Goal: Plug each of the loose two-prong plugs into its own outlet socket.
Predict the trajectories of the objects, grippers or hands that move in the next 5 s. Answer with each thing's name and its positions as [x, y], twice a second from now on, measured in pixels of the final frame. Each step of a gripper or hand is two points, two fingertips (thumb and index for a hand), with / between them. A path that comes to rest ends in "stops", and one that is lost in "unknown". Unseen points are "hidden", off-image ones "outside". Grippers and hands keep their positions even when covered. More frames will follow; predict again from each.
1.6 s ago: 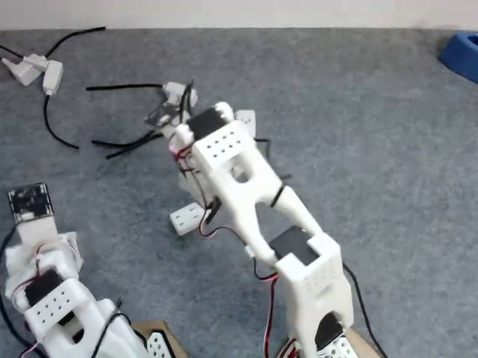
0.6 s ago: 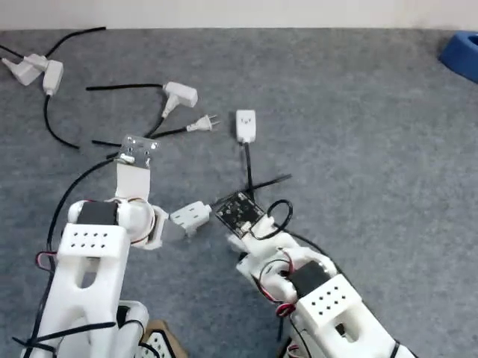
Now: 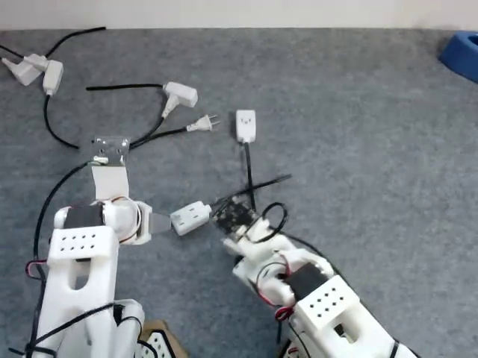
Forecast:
white two-prong plug with black cord: [272, 289] [264, 298] [256, 308] [256, 309] [256, 309] [257, 308] [256, 310] [253, 312] [249, 308] [246, 309] [247, 303]
left gripper: [114, 222]/[181, 223] [109, 220]/[177, 217] [106, 218]/[173, 213] [106, 217]/[173, 211] stops
right gripper: [242, 259]/[259, 247] [238, 267]/[253, 255] [235, 280]/[249, 266] [233, 278]/[250, 264] [234, 275]/[251, 261] [231, 279]/[249, 264] [230, 284]/[247, 270] [230, 283]/[247, 271] [226, 262]/[244, 249] [225, 271]/[244, 258] [225, 278]/[243, 265]

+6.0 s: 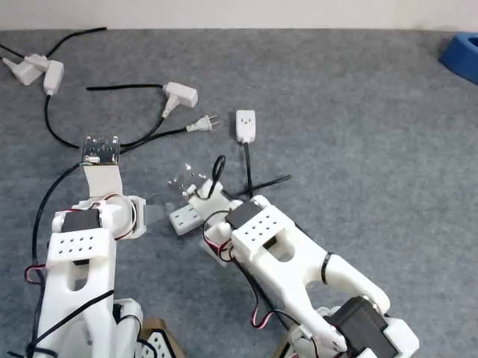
white two-prong plug with black cord: [250, 283] [246, 280] [245, 279] [245, 279] [245, 279] [243, 279] [247, 275] [248, 270] [246, 267] [241, 270] [224, 271]
left gripper: [107, 216]/[174, 209] [107, 216]/[174, 210] [115, 218]/[181, 217] [123, 220]/[190, 225] [126, 221]/[192, 228] [118, 222]/[184, 223] [108, 213]/[177, 208] [119, 209]/[191, 215] [138, 208]/[212, 230] [149, 205]/[219, 232] [145, 209]/[216, 233]
right gripper: [222, 257]/[235, 245] [221, 257]/[233, 246] [220, 257]/[233, 247] [220, 257]/[232, 247] [220, 257]/[232, 247] [219, 256]/[231, 246] [218, 252]/[231, 241] [215, 244]/[227, 233] [212, 239]/[224, 227] [205, 243]/[217, 230] [206, 241]/[220, 228]

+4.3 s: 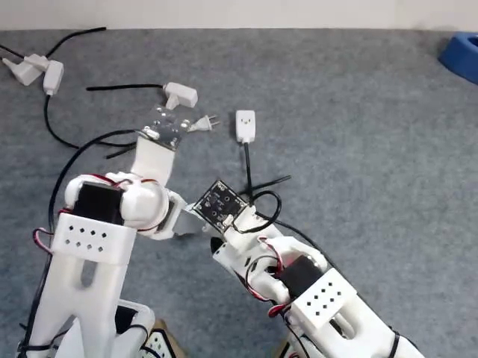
white two-prong plug with black cord: [246, 267] [232, 272] [220, 271] hidden hidden hidden [238, 244] [238, 244] [238, 243] [237, 240] [234, 234]
left gripper: [143, 205]/[215, 229] [148, 207]/[218, 234] [124, 213]/[193, 227] [77, 220]/[138, 211] [30, 227]/[84, 196] [25, 231]/[78, 199] [20, 234]/[73, 202] [18, 236]/[71, 204] [18, 236]/[71, 204] [19, 237]/[72, 205] [20, 239]/[74, 209]
right gripper: [212, 239]/[225, 227] [204, 243]/[217, 230] [206, 246]/[219, 233] [201, 262]/[213, 245] [196, 277]/[208, 258] [199, 273]/[209, 254] [202, 268]/[211, 250] [204, 265]/[212, 248] [205, 263]/[213, 247] [204, 258]/[212, 243] [200, 248]/[209, 235]

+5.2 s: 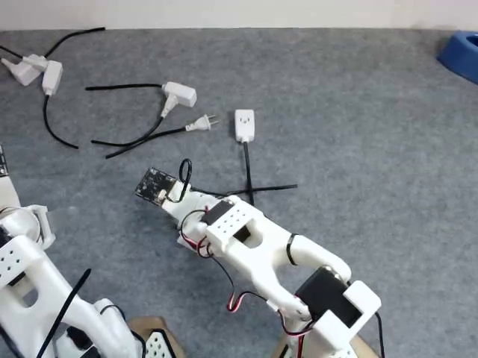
white two-prong plug with black cord: [233, 231] [235, 241] hidden hidden hidden [258, 254] [262, 254] hidden hidden [241, 283] [241, 283]
left gripper: [21, 240]/[75, 211] [24, 243]/[81, 216] [72, 231]/[138, 225] [127, 204]/[203, 214] [134, 206]/[207, 223] [141, 208]/[211, 232] [142, 210]/[212, 235] [108, 206]/[182, 208] [83, 206]/[157, 196] [68, 201]/[145, 191] [80, 183]/[168, 194]
right gripper: [199, 245]/[208, 231] [208, 257]/[217, 244] [223, 254]/[233, 241] [222, 251]/[233, 238] [216, 257]/[227, 242] [211, 263]/[221, 247] [213, 257]/[224, 242] [226, 268]/[237, 252] [242, 261]/[261, 239] [261, 245]/[293, 216] [292, 228]/[340, 190]

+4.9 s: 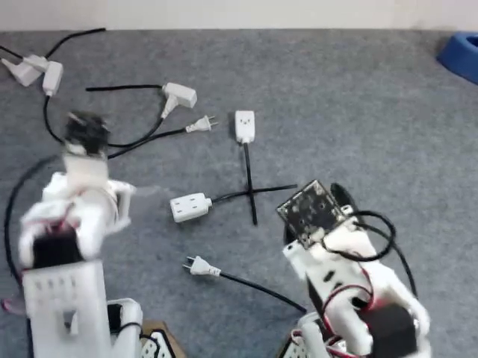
left gripper: [78, 177]/[169, 189] [89, 195]/[167, 206] [104, 192]/[174, 207] [115, 203]/[182, 220] [124, 242]/[188, 261] [125, 250]/[190, 269] stops
right gripper: [288, 225]/[335, 184] [302, 226]/[350, 201] [307, 208]/[353, 194] [311, 207]/[352, 196] [308, 227]/[332, 221] [308, 231]/[329, 226] stops
hand on the right: outside outside outside outside outside outside outside [373, 241]/[359, 227] [368, 235]/[359, 222] [381, 224]/[370, 211] [397, 213]/[397, 206]

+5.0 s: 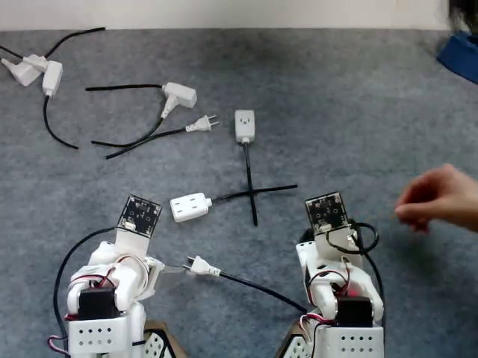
hand on the right: [397, 213]/[397, 206] [442, 239]/[433, 230] [449, 241]/[444, 230] [455, 242]/[455, 230] [459, 243]/[462, 230] outside outside outside outside outside outside
hand on the left: outside [363, 319]/[341, 308] [403, 298]/[383, 289] [443, 277]/[424, 270] [468, 264]/[450, 258] outside outside outside outside outside outside

